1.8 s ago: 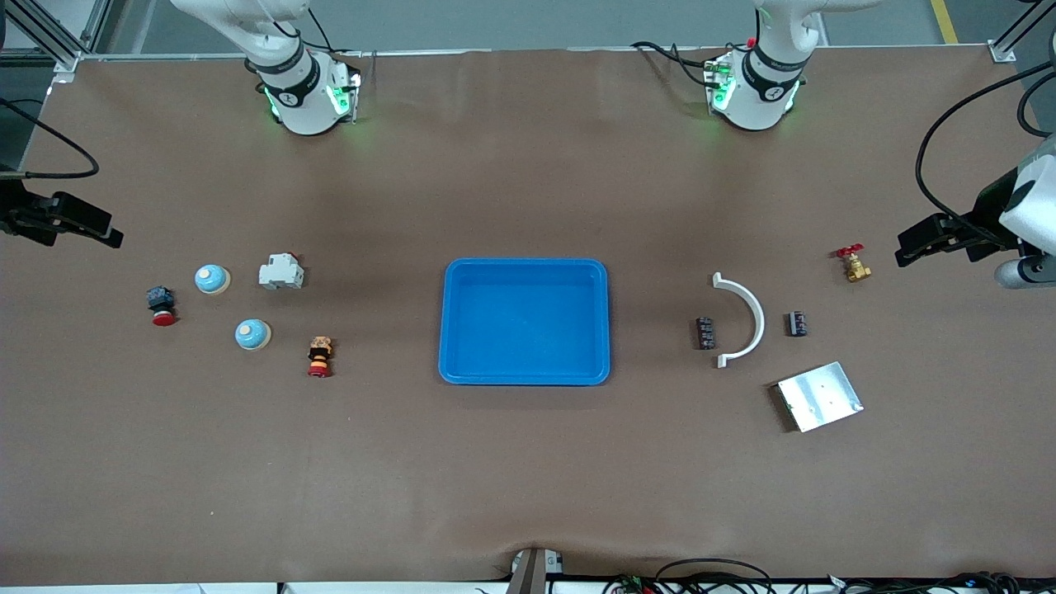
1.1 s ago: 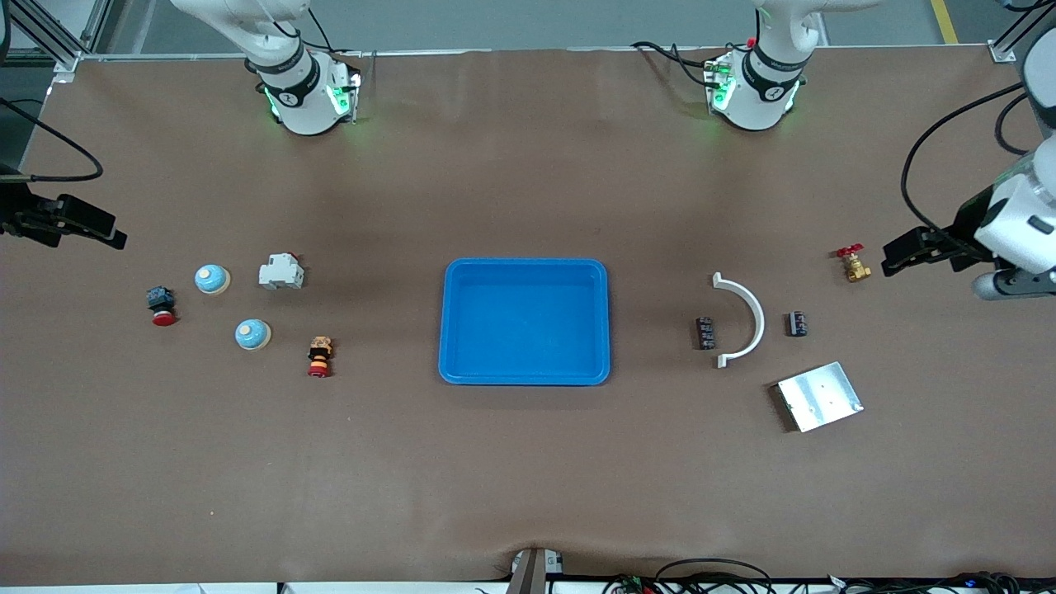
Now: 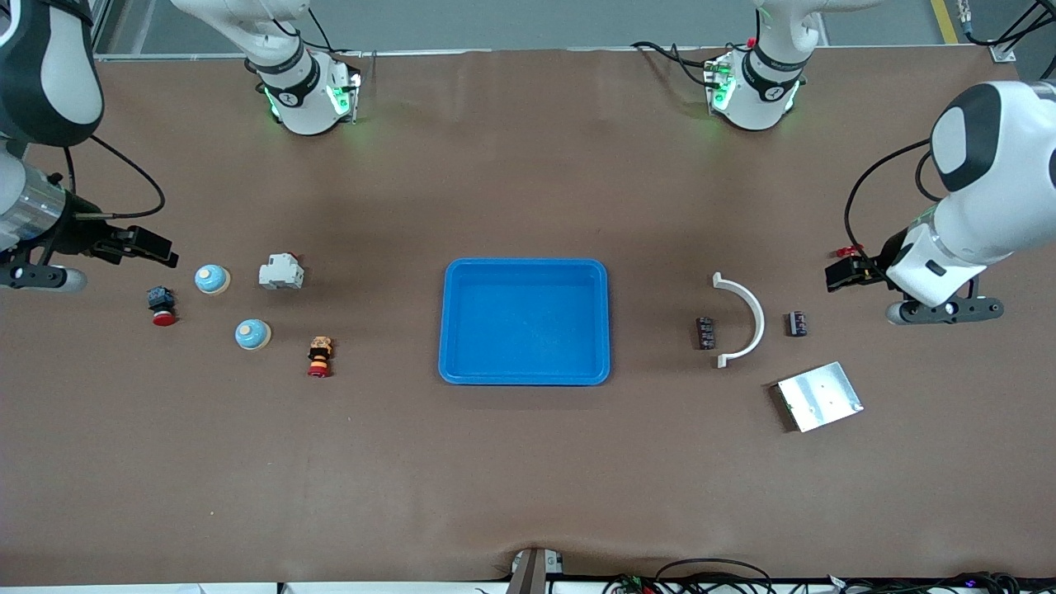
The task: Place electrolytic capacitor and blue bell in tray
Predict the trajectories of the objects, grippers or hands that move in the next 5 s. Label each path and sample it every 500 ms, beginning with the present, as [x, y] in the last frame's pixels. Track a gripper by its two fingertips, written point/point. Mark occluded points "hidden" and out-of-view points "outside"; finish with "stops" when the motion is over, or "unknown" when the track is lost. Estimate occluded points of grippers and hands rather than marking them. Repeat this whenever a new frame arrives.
blue bell: [211, 279] [211, 279] [211, 279] [211, 279] [211, 279] [211, 279] [211, 279] [210, 279] [207, 280] [204, 278] [251, 276]
black electrolytic capacitor: [797, 323] [797, 323] [797, 323] [797, 323] [797, 323] [797, 323] [797, 323] [796, 313] [796, 298] [765, 288] [666, 274]
robot's left gripper: [832, 287]/[887, 284] [819, 300]/[871, 296] [802, 303]/[849, 299] [788, 315]/[832, 311] [781, 325]/[822, 321] [776, 328]/[815, 325] [788, 330]/[803, 329] [795, 328]/[810, 327] [803, 304]/[819, 300] [756, 292]/[772, 285] [670, 277]/[685, 267]
robot's right gripper: [122, 259]/[174, 262] [137, 249]/[184, 252] [150, 252]/[196, 254] [162, 260]/[206, 261] [170, 269]/[211, 271] [178, 275]/[218, 277] [188, 280]/[227, 281] [193, 280]/[232, 282] [197, 284]/[225, 285] [191, 280]/[220, 280] [228, 278]/[257, 283]

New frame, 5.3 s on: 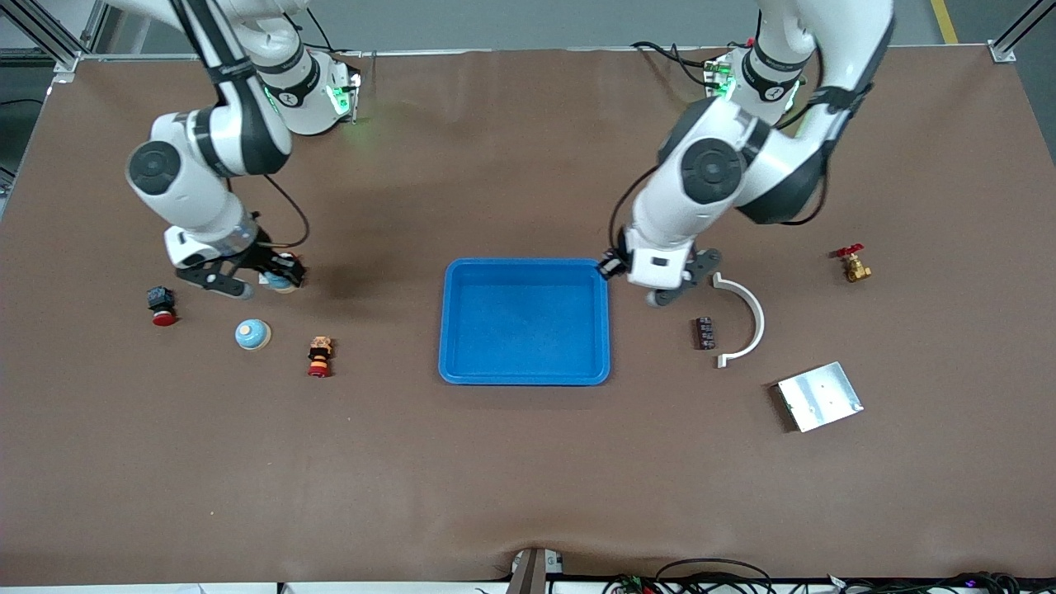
blue bell: [279, 276] [316, 279] [354, 282] [380, 289] [397, 297] [430, 304] [462, 314] [466, 318] [477, 313] [484, 310] [488, 308]
black electrolytic capacitor: [612, 266] [596, 282] [579, 298] stops
robot's left gripper: [612, 272]/[625, 262] [570, 278]/[582, 268] [574, 301]/[586, 291] [575, 313]/[586, 304] [572, 312]/[584, 303] [570, 309]/[581, 299] [566, 311]/[584, 295] [569, 308]/[602, 280] [610, 309]/[653, 290] [675, 336]/[723, 324] [695, 347]/[741, 337]
robot's right gripper: [268, 275]/[296, 283] [329, 265]/[356, 279] [351, 269]/[377, 285] [369, 282]/[395, 299] [386, 293]/[412, 310] [421, 294]/[445, 312] [453, 306]/[476, 325] [455, 310]/[476, 329] [469, 303]/[489, 322] [476, 301]/[496, 320] [480, 299]/[501, 318]

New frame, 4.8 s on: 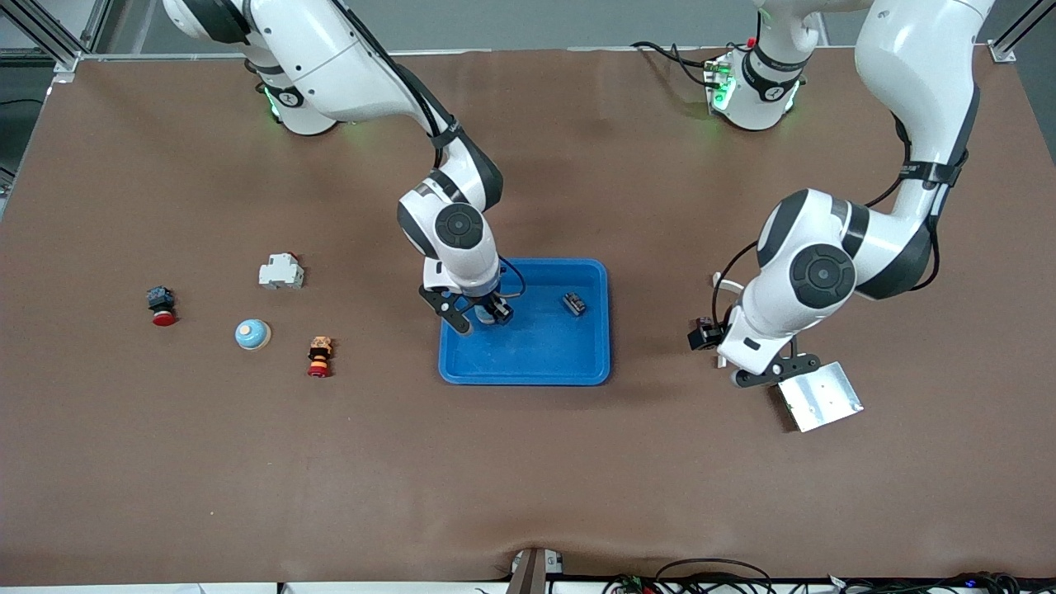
black electrolytic capacitor: [705, 333] [705, 333] [705, 333] [700, 332] [696, 332] [689, 331] [682, 330] [650, 325] [596, 323] [568, 330] [566, 342]
robot's left gripper: [702, 345]/[749, 334] [687, 341]/[731, 332] [689, 329]/[733, 326] [689, 333]/[731, 331] [682, 334]/[723, 331] [701, 338]/[715, 337] [695, 343]/[708, 339] [645, 333]/[658, 326] [578, 324]/[590, 316] [569, 336]/[579, 327] [562, 347]/[572, 338]
robot's right gripper: [479, 300]/[499, 319] [481, 299]/[502, 318] [479, 295]/[509, 322] [458, 295]/[492, 323] [395, 299]/[436, 326] [335, 299]/[381, 321] [263, 275]/[310, 293] [262, 278]/[307, 292] [237, 290]/[280, 300] [230, 303]/[273, 311] [214, 316]/[255, 321]

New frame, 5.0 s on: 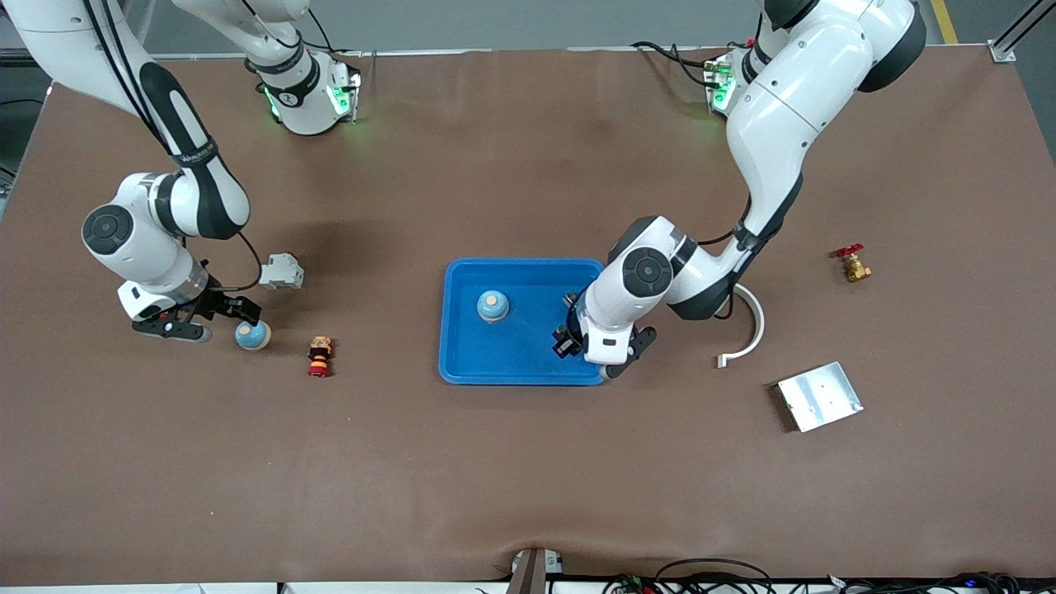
blue bell: [252, 333] [252, 333] [252, 333] [251, 334] [251, 336] [256, 336] [266, 334] [294, 331] [333, 329] [366, 329] [399, 328]
robot's left gripper: [563, 349]/[572, 340] [563, 358]/[572, 349] [557, 366]/[579, 345] [559, 374]/[588, 345] [594, 381]/[624, 347] [675, 350]/[711, 314] [801, 307]/[849, 286] [916, 286]/[971, 283] [913, 244]/[971, 244] [905, 228]/[966, 226] [914, 228]/[975, 225]
robot's right gripper: [212, 316]/[254, 322] [224, 321]/[263, 328] [229, 325]/[268, 332] [229, 329]/[268, 335] [234, 332]/[269, 338] [239, 334]/[266, 339] [254, 331]/[280, 335] [278, 326]/[304, 334] [327, 321]/[353, 333] [350, 321]/[375, 336] [387, 319]/[411, 336]

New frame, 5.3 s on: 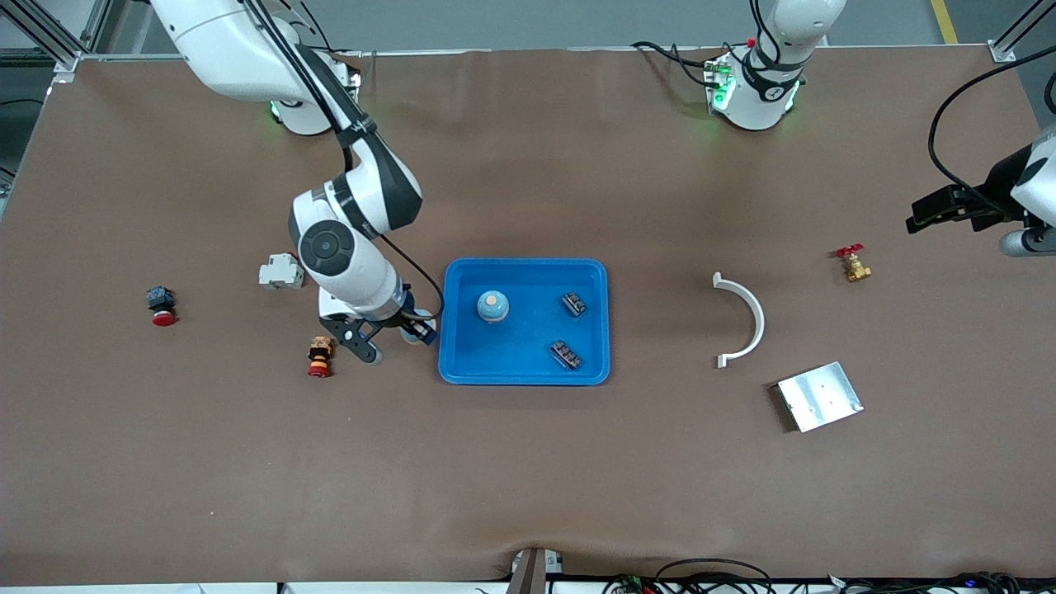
blue bell: [416, 328] [446, 333] [460, 337] [472, 338] [488, 340] stops
robot's left gripper: [911, 228]/[972, 226] [909, 224]/[968, 223] [893, 226]/[950, 225] [895, 226]/[951, 225] [896, 227]/[952, 225] [896, 236]/[953, 235] [897, 257]/[958, 257] [904, 245]/[965, 243] [898, 219]/[961, 217] stops
robot's right gripper: [404, 318]/[427, 337] [436, 322]/[457, 342] [451, 324]/[470, 345] [463, 327]/[481, 349] [480, 328]/[497, 350] [486, 329]/[503, 351] [485, 329]/[502, 352] [482, 331]/[499, 354] [480, 324]/[505, 357] [461, 327]/[486, 362] [427, 330]/[458, 364]

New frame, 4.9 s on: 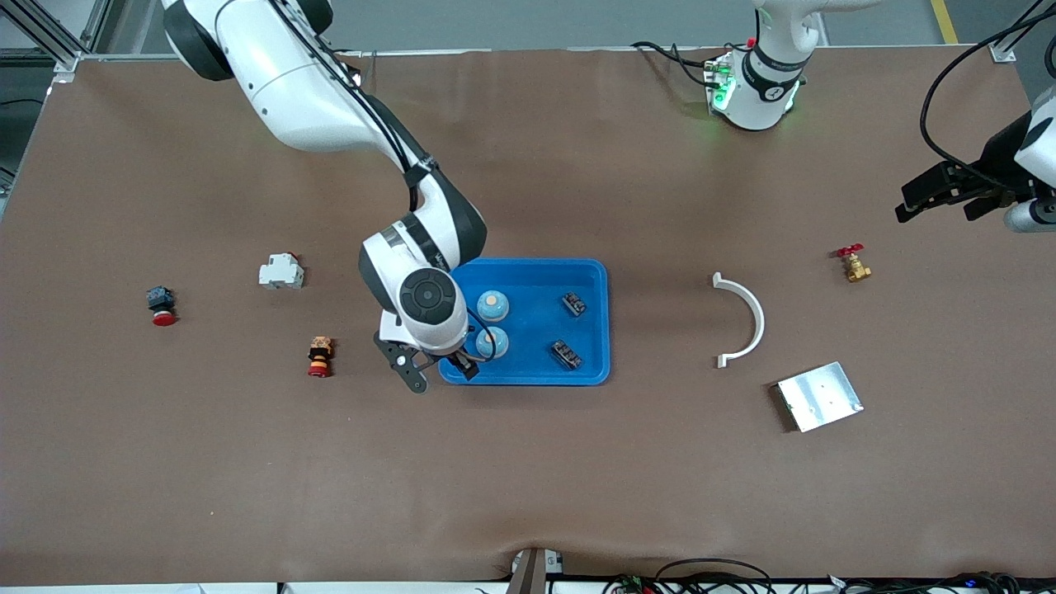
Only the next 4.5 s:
robot's right gripper: [434, 331]/[463, 366] [369, 331]/[409, 359] [275, 345]/[325, 362] [182, 359]/[238, 363] [136, 359]/[195, 360] [85, 349]/[148, 347] [55, 318]/[119, 318] [49, 283]/[113, 283] [56, 261]/[119, 262] [68, 252]/[132, 251]

